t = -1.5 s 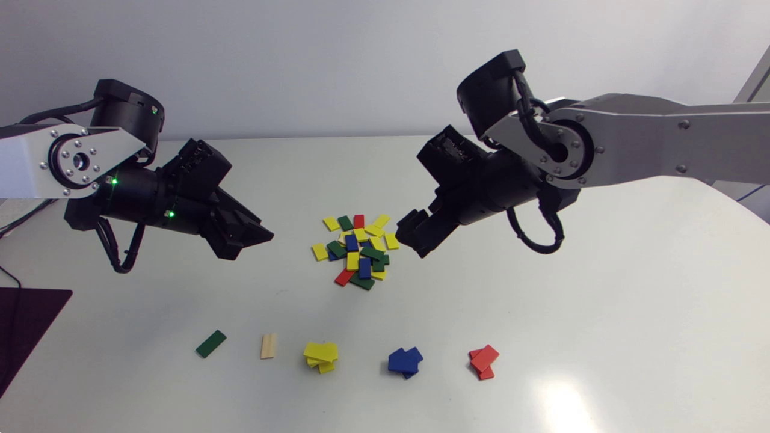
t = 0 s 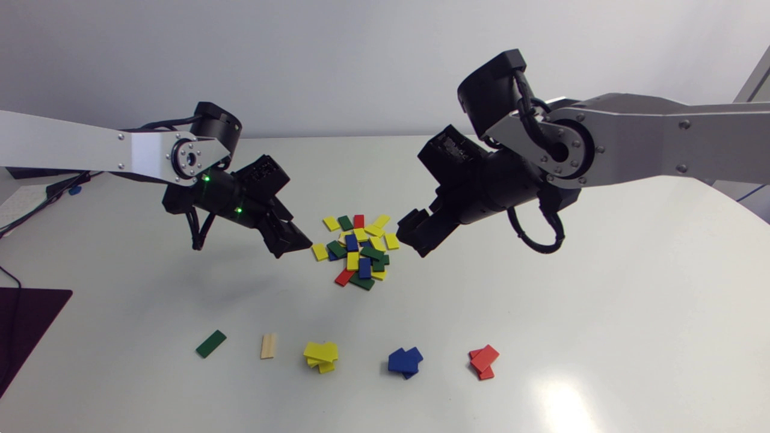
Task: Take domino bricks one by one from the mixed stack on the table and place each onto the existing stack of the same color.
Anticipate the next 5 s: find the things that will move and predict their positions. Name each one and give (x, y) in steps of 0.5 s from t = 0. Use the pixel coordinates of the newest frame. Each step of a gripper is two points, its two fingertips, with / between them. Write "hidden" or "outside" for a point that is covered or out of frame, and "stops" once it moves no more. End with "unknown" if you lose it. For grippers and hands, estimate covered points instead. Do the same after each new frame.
green domino brick: (336, 249) (336, 249) hidden hidden hidden hidden hidden (333, 232) (273, 275) (234, 312) (215, 330)
robot's left gripper: (292, 221)/(312, 251) (308, 229)/(332, 257) (320, 235)/(343, 262) (324, 232)/(347, 260) (326, 238)/(347, 265) (331, 241)/(348, 263) (335, 246)/(345, 259) (326, 228)/(337, 242) (268, 262)/(279, 279) (232, 314)/(239, 336) (217, 326)/(225, 346)
robot's right gripper: (396, 244)/(433, 212) (396, 245)/(432, 215) (396, 245)/(432, 215) (401, 247)/(437, 216) (403, 246)/(439, 216) (403, 246)/(439, 216) (403, 246)/(439, 216) (403, 247)/(439, 217) (405, 252)/(441, 221) stops

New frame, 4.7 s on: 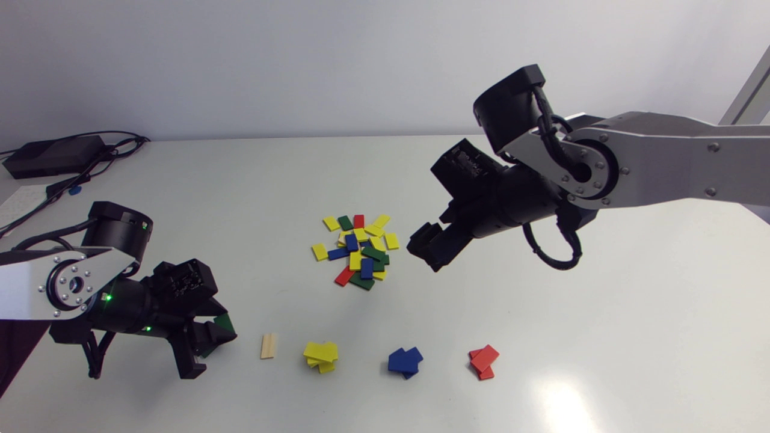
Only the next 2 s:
green domino brick: (224, 326) (209, 333) (209, 336) (209, 339) (209, 343)
robot's left gripper: (227, 320)/(234, 342) (212, 328)/(220, 348) (212, 330)/(220, 349) (213, 338)/(221, 358) (208, 329)/(223, 367)

